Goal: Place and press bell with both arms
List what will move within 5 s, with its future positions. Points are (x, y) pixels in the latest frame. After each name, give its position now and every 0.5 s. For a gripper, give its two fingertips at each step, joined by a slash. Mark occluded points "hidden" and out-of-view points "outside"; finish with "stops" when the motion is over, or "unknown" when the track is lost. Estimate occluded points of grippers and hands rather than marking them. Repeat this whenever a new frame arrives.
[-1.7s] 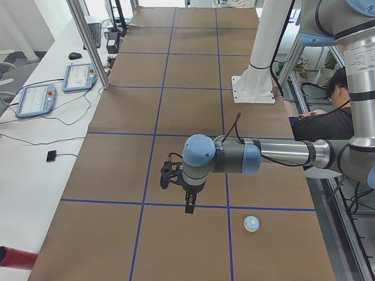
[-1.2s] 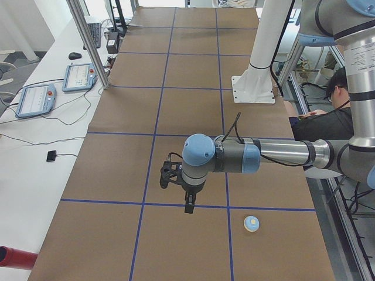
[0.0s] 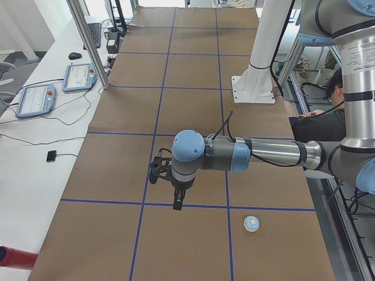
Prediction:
small blue bell: (251, 224) (251, 224) (251, 224) (251, 224) (251, 224) (251, 224) (251, 224) (251, 224) (251, 224) (251, 221) (250, 216)
robot's left gripper: (177, 206)/(182, 184) (176, 200)/(183, 180) (190, 207)/(196, 188) (217, 224)/(221, 205) (234, 228)/(237, 208) (242, 227)/(243, 207) (247, 232)/(248, 213) (249, 233)/(250, 214) (250, 233)/(252, 214) (250, 230)/(252, 216) (250, 228)/(251, 215)

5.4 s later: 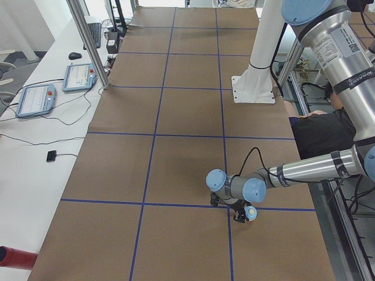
small blue bell: (250, 213) (234, 197) (211, 166) (189, 134) (171, 106) (168, 89) stops
robot's left gripper: (247, 219)/(249, 206) (232, 203)/(235, 191) (205, 178)/(208, 168) (181, 142)/(184, 133) (169, 109)/(170, 101) (167, 92)/(167, 85) (168, 89)/(168, 83) (169, 91)/(168, 85) (168, 91)/(168, 82) (159, 86)/(159, 76) (148, 99)/(150, 87)
robot's right gripper: (188, 6)/(187, 1) (188, 6)/(187, 1) (188, 6)/(187, 1) (188, 6)/(187, 1) (188, 6)/(187, 1) (188, 6)/(187, 1) (188, 6)/(187, 1) (188, 6)/(187, 1) (188, 6)/(187, 1) (185, 6)/(184, 2) (177, 8)/(177, 4)

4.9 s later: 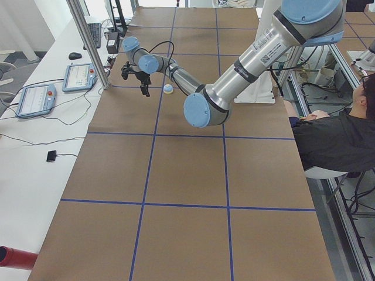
robot's left gripper: (149, 97)/(150, 86) (140, 126)/(146, 113) (141, 165)/(150, 149) (167, 187)/(174, 168) (175, 191)/(182, 172) (175, 192)/(182, 172) (175, 192)/(182, 172) (175, 191)/(182, 172) (175, 191)/(182, 172) (175, 192)/(182, 172) (180, 196)/(186, 176)
robot's right gripper: (178, 7)/(178, 4) (171, 13)/(170, 10) (171, 29)/(170, 25) (170, 49)/(169, 44) (169, 71)/(168, 65) (168, 80)/(168, 79) (167, 83)/(167, 83) (168, 85)/(168, 85) (170, 86)/(170, 86) (167, 84)/(167, 84) (161, 73)/(161, 72)

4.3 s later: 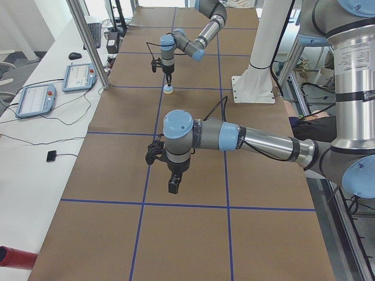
robot's left gripper: (175, 191)/(182, 172) (178, 194)/(184, 174) (182, 196)/(187, 176) (178, 195)/(182, 174) (178, 203)/(181, 182) stops
robot's right gripper: (169, 86)/(169, 86) (164, 79)/(164, 79) (157, 61)/(158, 57) (155, 27)/(154, 22) (171, 10)/(169, 6) (183, 5)/(181, 1) stops

